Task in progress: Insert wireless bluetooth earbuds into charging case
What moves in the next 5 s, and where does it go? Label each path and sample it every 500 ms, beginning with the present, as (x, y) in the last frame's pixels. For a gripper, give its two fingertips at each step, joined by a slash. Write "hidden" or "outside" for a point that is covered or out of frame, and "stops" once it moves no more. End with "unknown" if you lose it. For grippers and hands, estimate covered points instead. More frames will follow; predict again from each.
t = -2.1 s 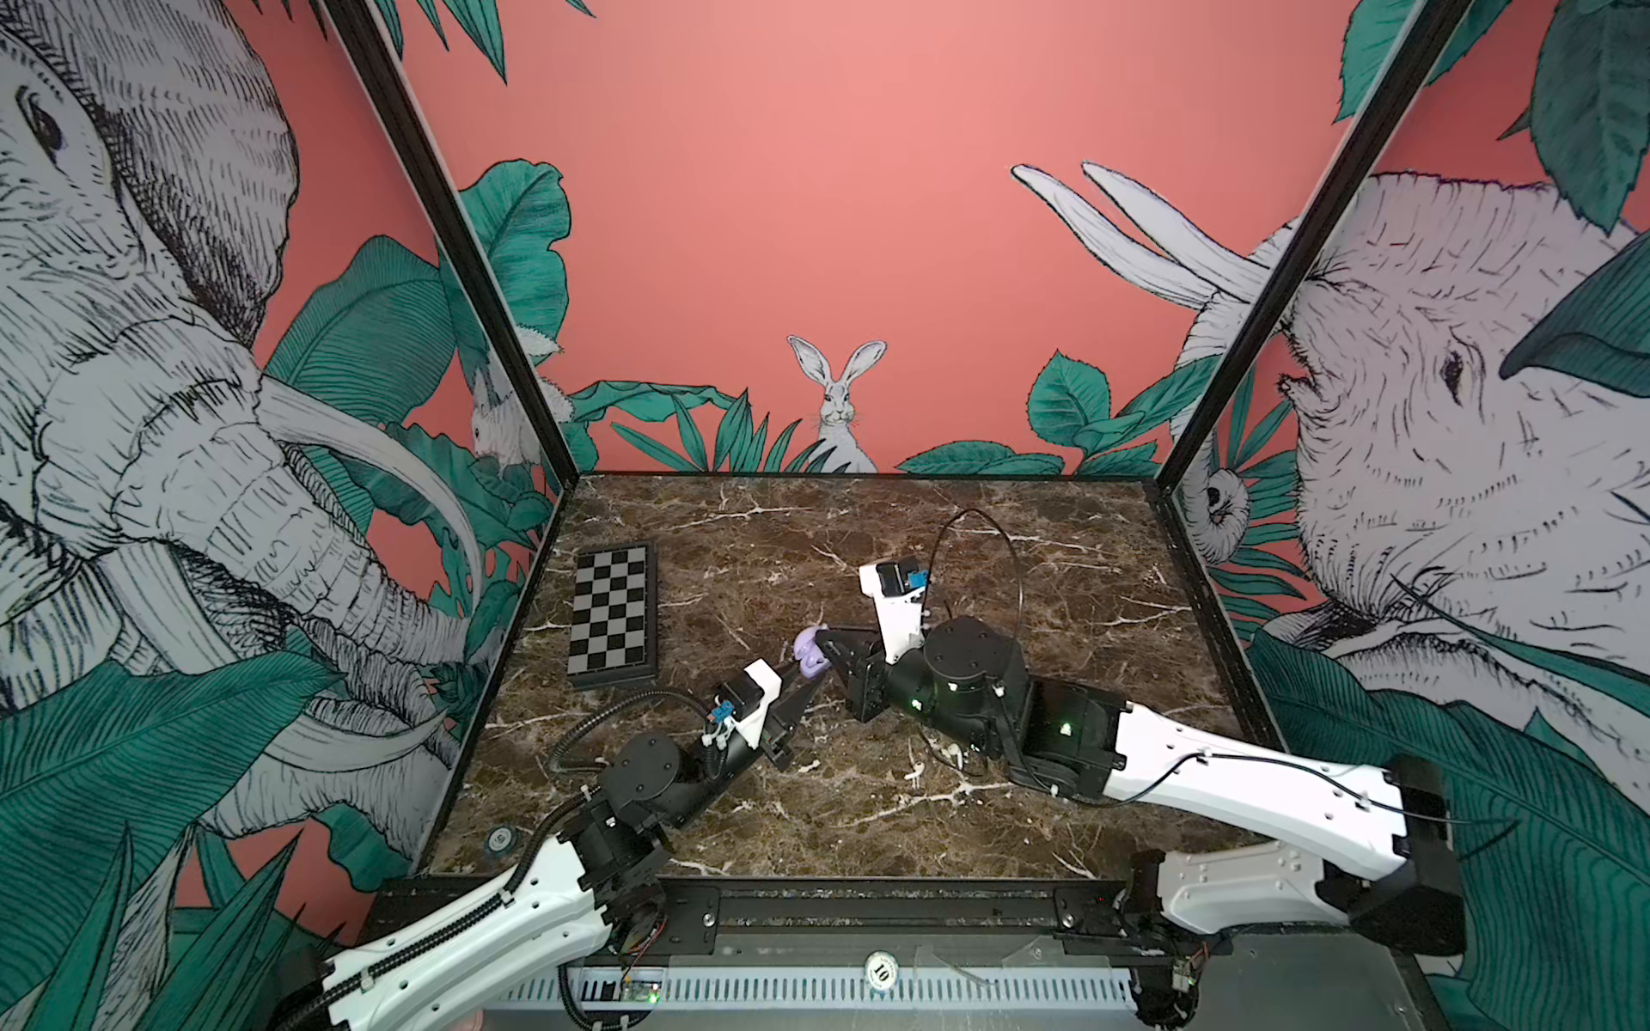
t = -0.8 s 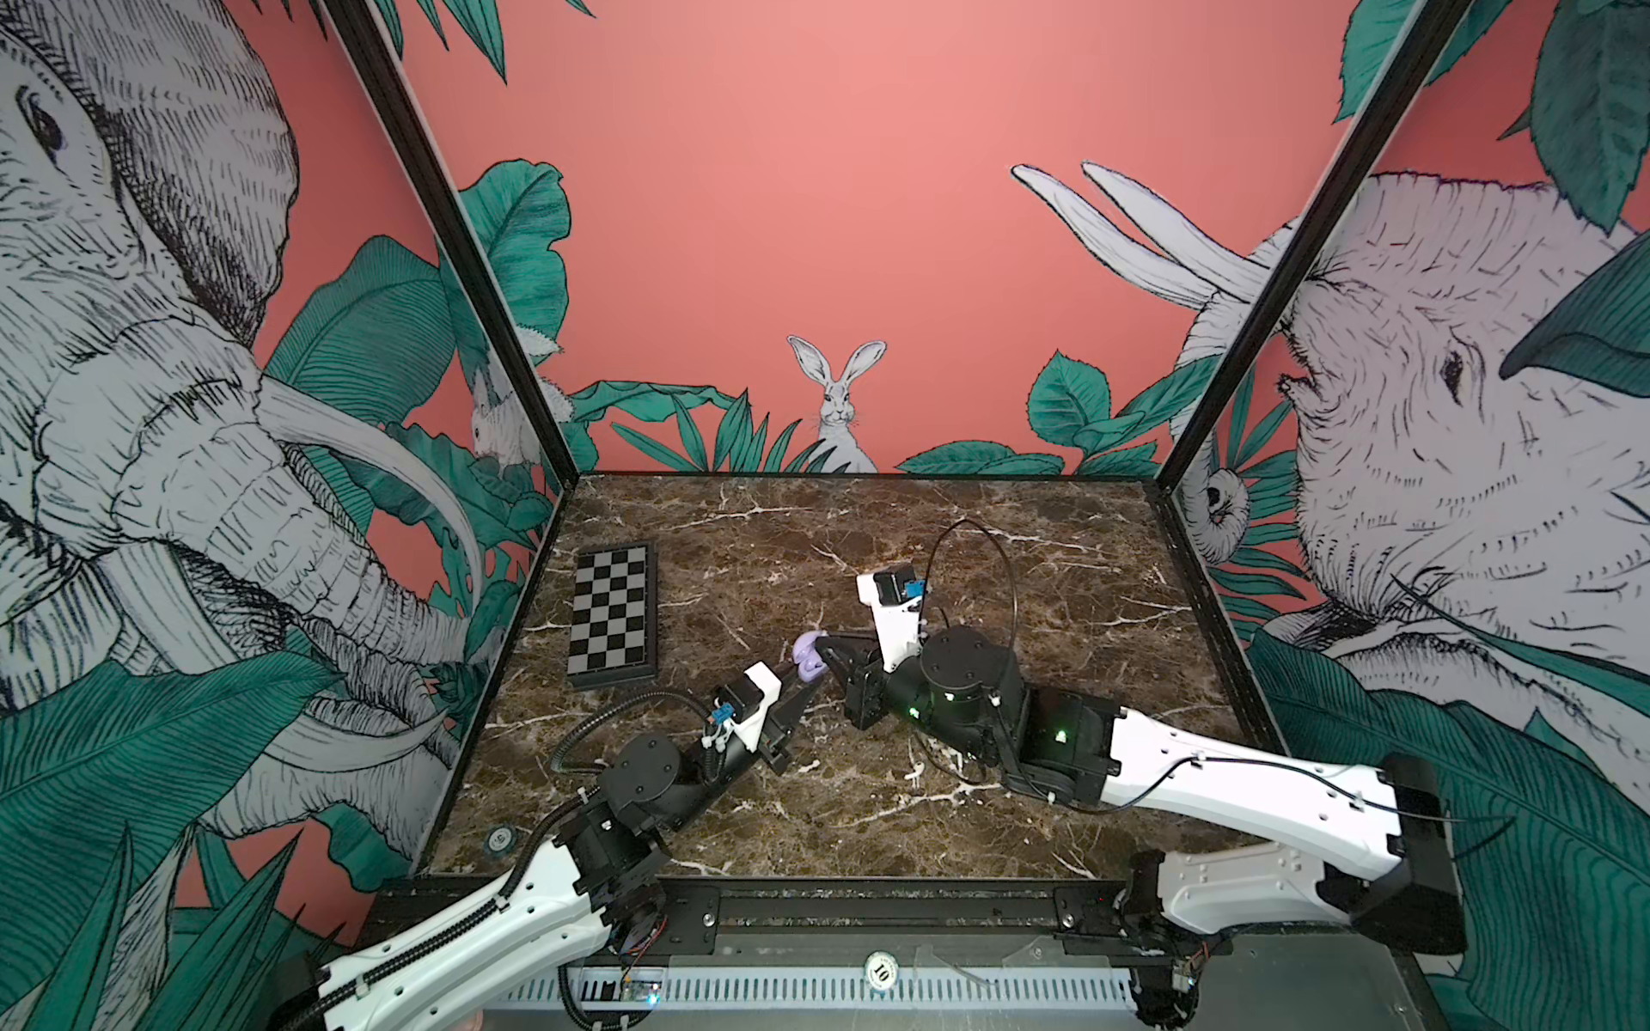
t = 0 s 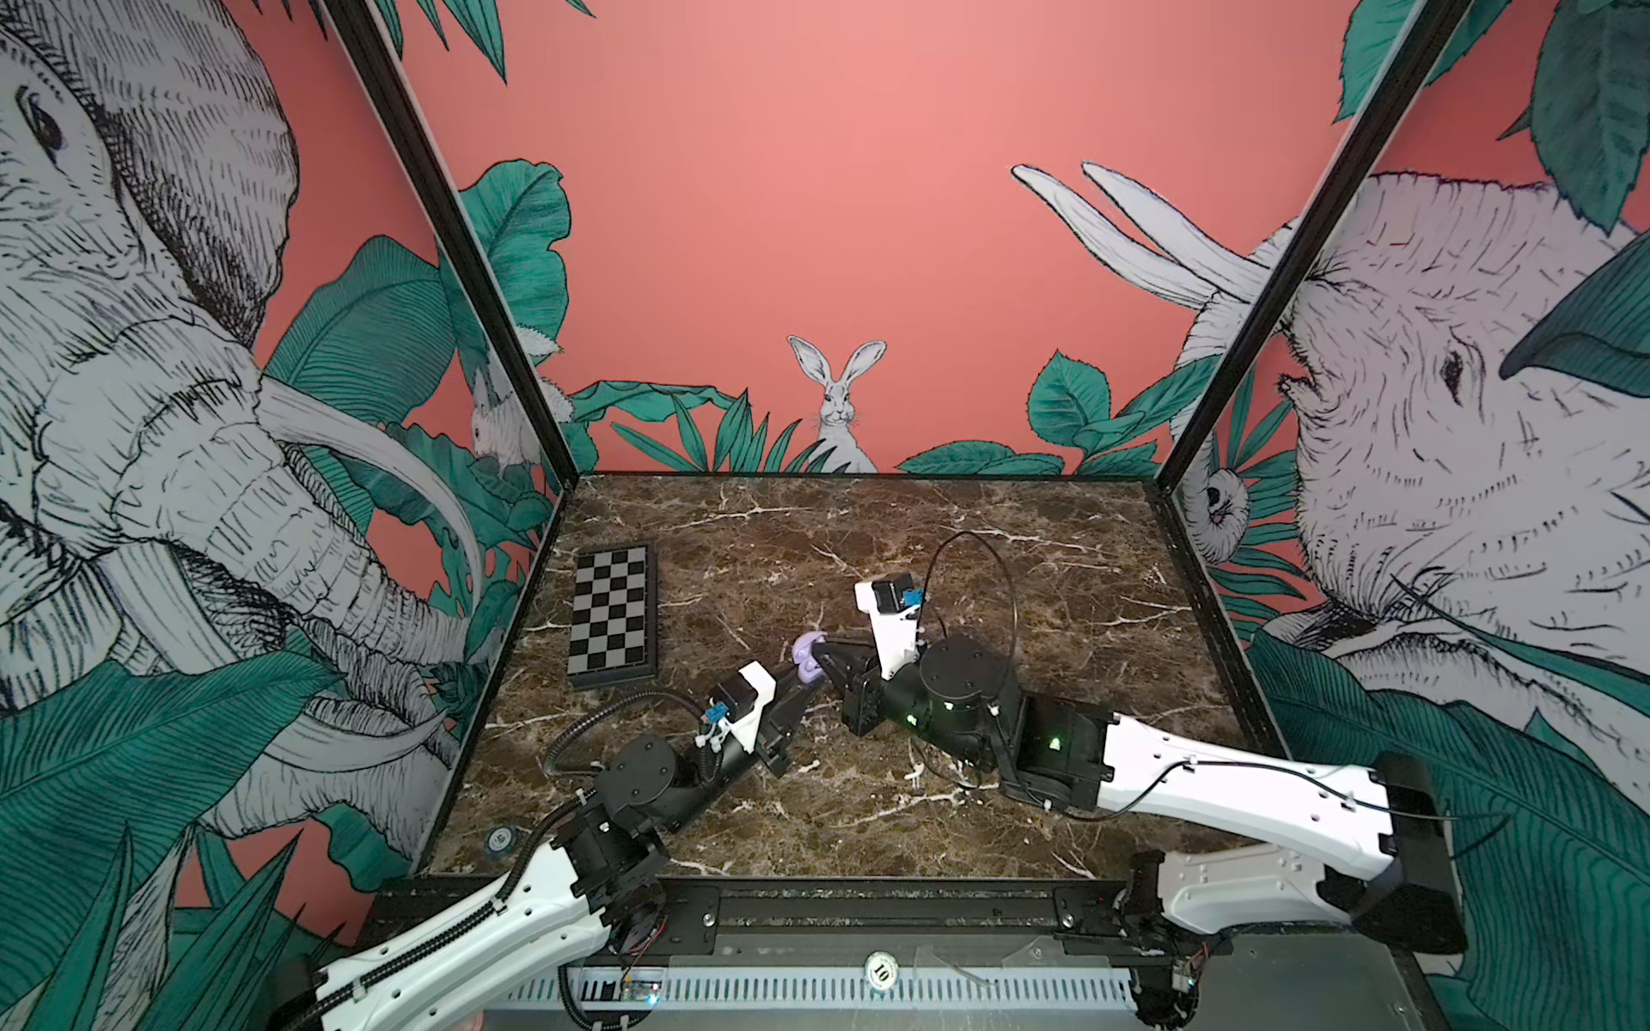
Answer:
purple charging case: (809, 655) (808, 653) (805, 650) (784, 667) (760, 687) (743, 701) (745, 699) (745, 699) (749, 701) stops
small purple earbud: (812, 655) (812, 652) (812, 648) (792, 664) (769, 684) (753, 699) (755, 699) (755, 699) (759, 699) stops
robot's left gripper: (808, 663)/(820, 675) (806, 663)/(818, 675) (804, 660)/(816, 672) (775, 663)/(788, 677) (734, 703)/(746, 718) (736, 711)/(747, 727) (739, 709)/(750, 725) (741, 710)/(752, 726) (743, 710)/(754, 727) stops
robot's right gripper: (813, 650)/(818, 647) (811, 654)/(816, 651) (820, 659)/(839, 647) (864, 631)/(928, 591) (816, 678)/(879, 667) (762, 712)/(812, 717) (746, 736)/(781, 737) (754, 741)/(777, 741) (761, 741)/(773, 741) (764, 741)/(772, 741) (792, 734)/(802, 733)

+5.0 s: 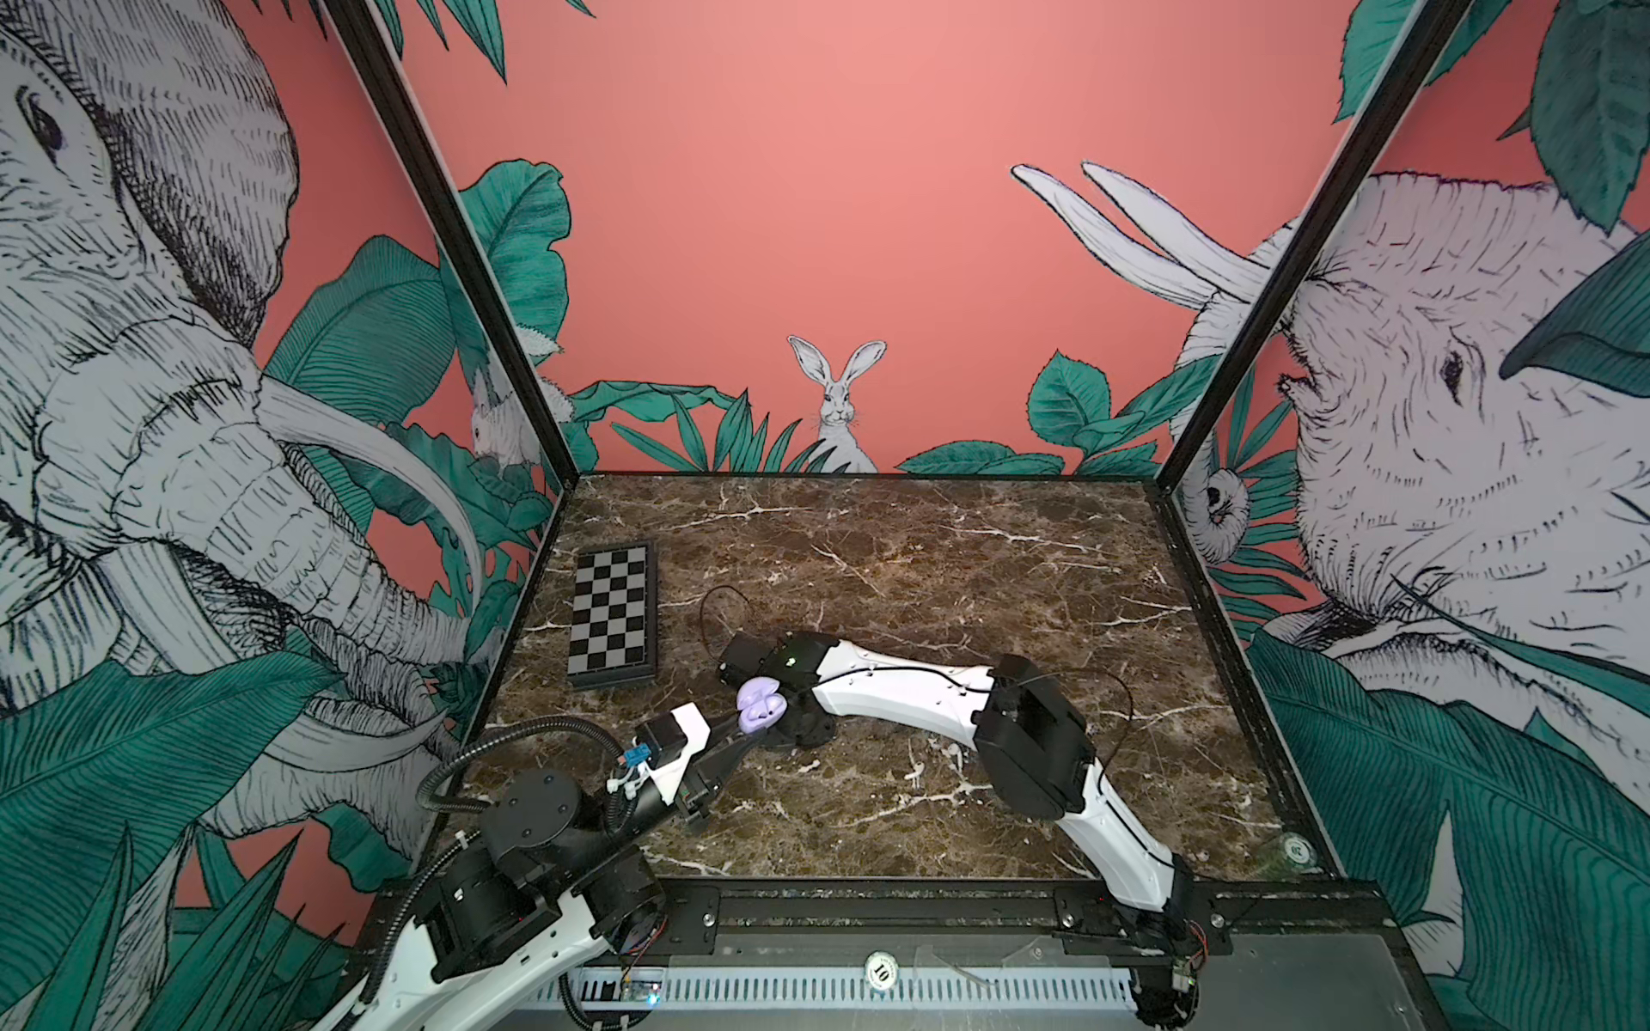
purple charging case: (760, 704) (763, 704) (781, 701) (790, 697) (797, 696) (804, 696) hidden (802, 699) (804, 701) stops
robot's left gripper: (754, 713)/(764, 729) (760, 714)/(771, 729) (777, 712)/(788, 724) (791, 709)/(801, 719) (797, 712)/(807, 721) (802, 711)/(813, 720) stops
robot's right gripper: (789, 735)/(799, 735) (834, 713)/(844, 712) (850, 696)/(860, 695) (853, 671)/(864, 670) (843, 667)/(854, 665) (810, 685)/(822, 681) (795, 688)/(806, 683) (793, 690)/(805, 685) (796, 682)/(808, 676) (781, 701)/(813, 684) (818, 686)/(853, 671)

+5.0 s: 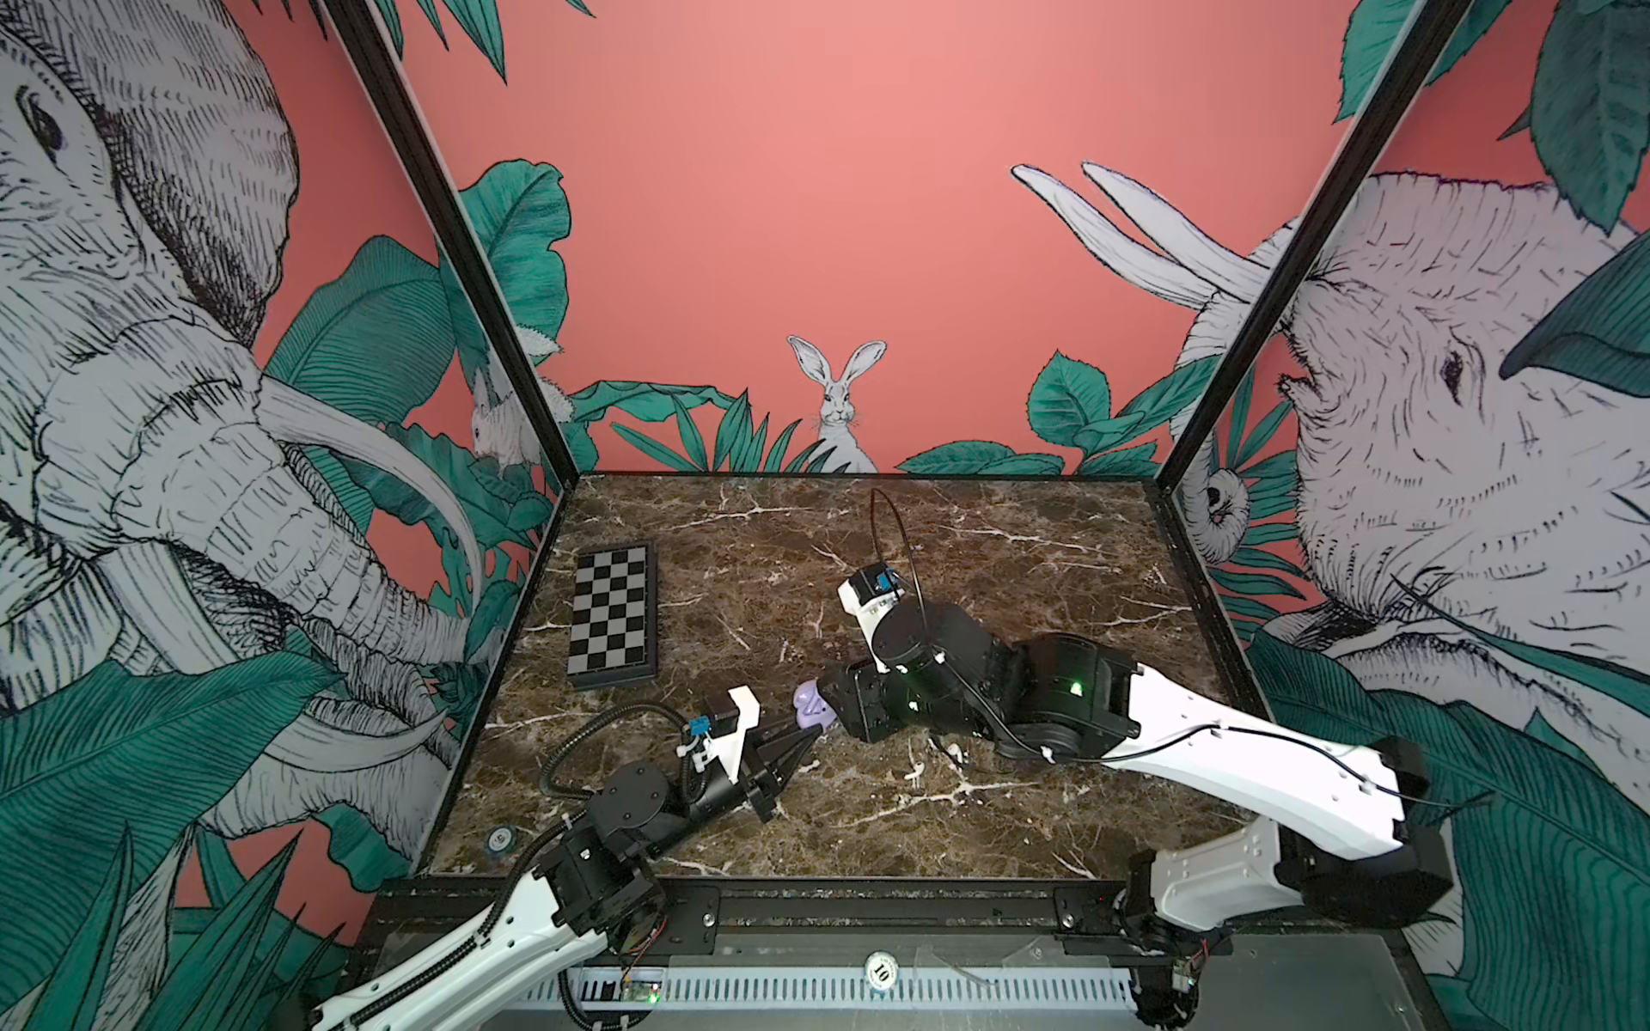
robot's right gripper: (819, 688)/(853, 673) (806, 709)/(833, 692) (812, 705)/(834, 691) (815, 703)/(834, 690) (807, 698)/(830, 682) (812, 699)/(833, 684) stops

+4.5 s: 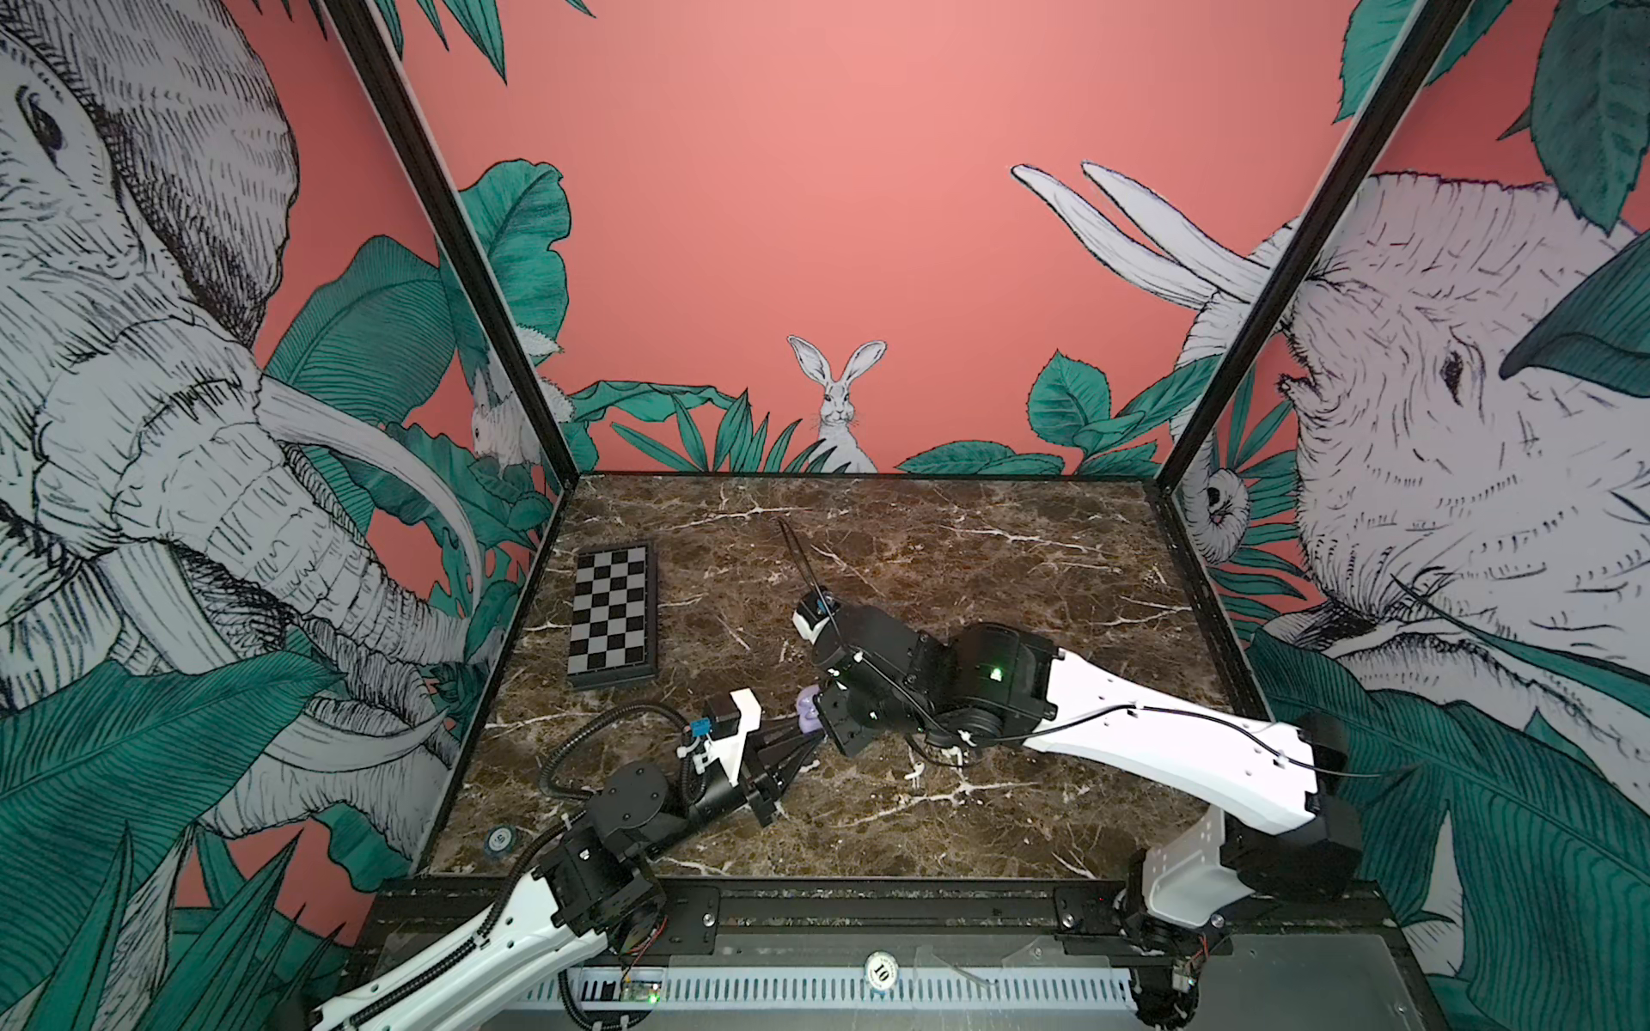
purple charging case: (815, 709) (816, 709) (821, 709) (829, 718) (829, 735) (823, 744) hidden (822, 742) stops
robot's left gripper: (816, 721)/(825, 733) (816, 720)/(825, 732) (817, 715)/(825, 728) (829, 730)/(837, 743) (827, 740)/(834, 755) (819, 749)/(825, 766) (821, 757)/(826, 774) (821, 758)/(826, 776) (820, 755)/(825, 772) stops
robot's right gripper: (820, 701)/(831, 693) (818, 703)/(827, 695) (819, 705)/(828, 696) (831, 701)/(839, 691) (827, 720)/(834, 709) (831, 733)/(838, 720) (831, 746)/(837, 733) (828, 749)/(834, 736) (825, 751)/(830, 738) stops

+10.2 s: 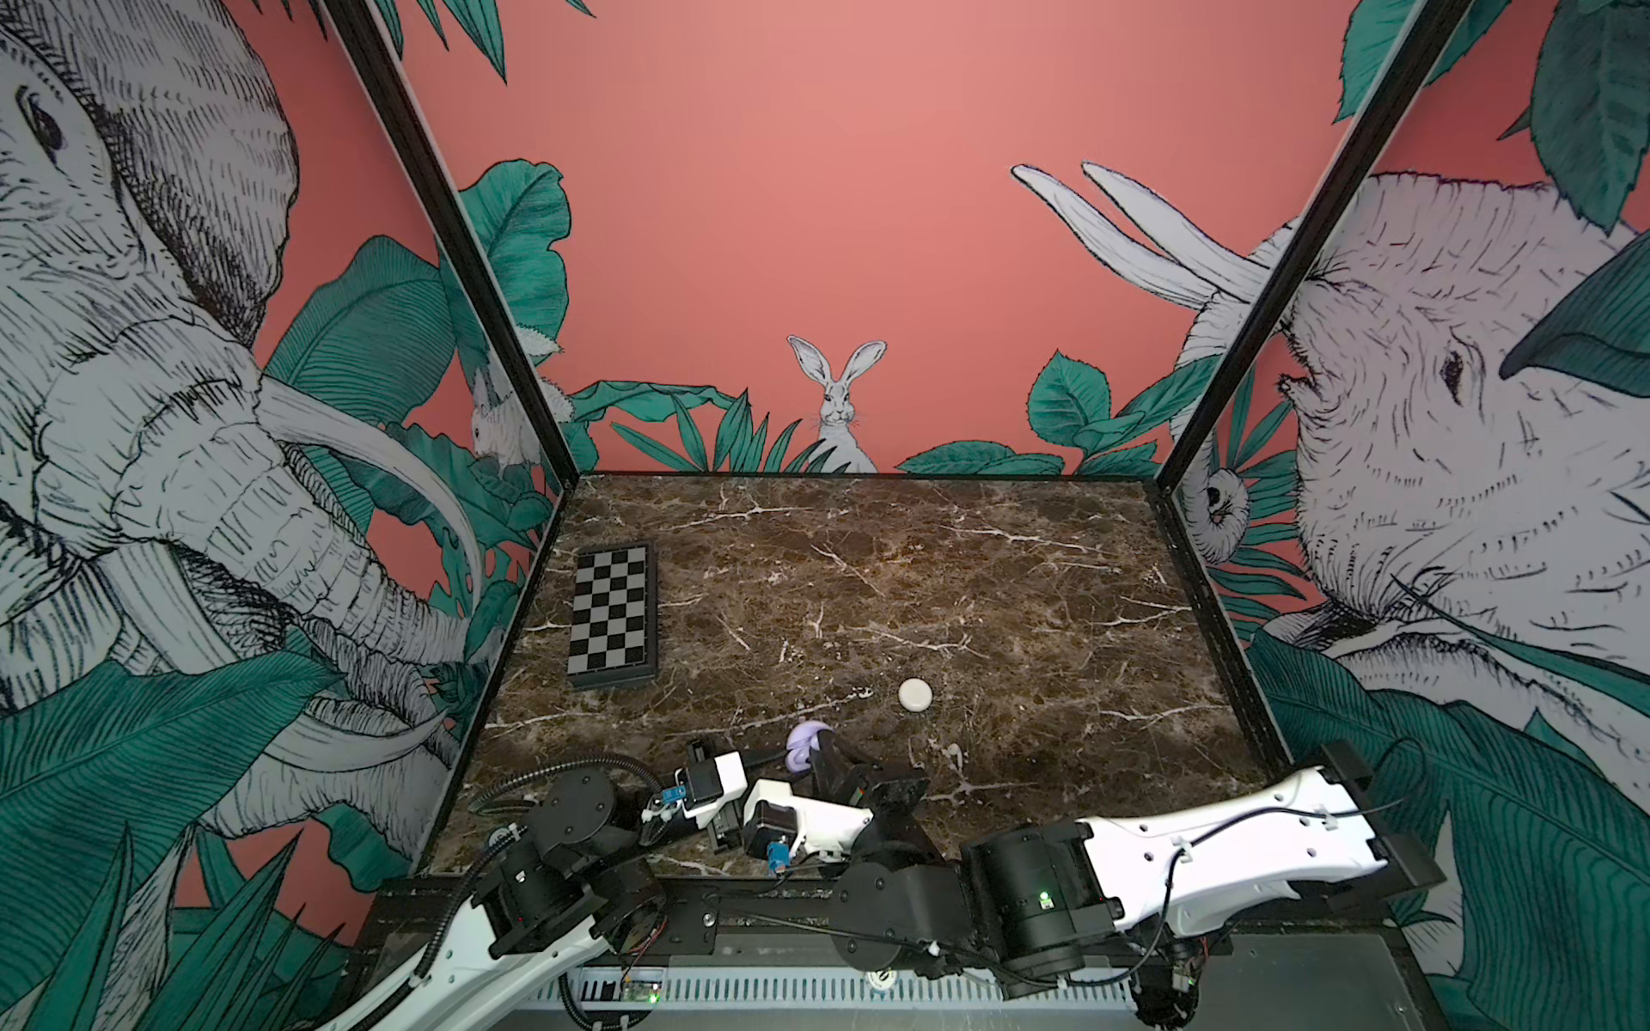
robot's right gripper: (814, 747)/(818, 739) (813, 752)/(818, 744) (811, 755)/(815, 747) (810, 754)/(815, 746) (800, 761)/(808, 746) (792, 767)/(811, 732) (802, 779)/(837, 710) (820, 799)/(852, 716) (799, 830)/(823, 750) (785, 825)/(814, 750) (782, 823)/(809, 750)

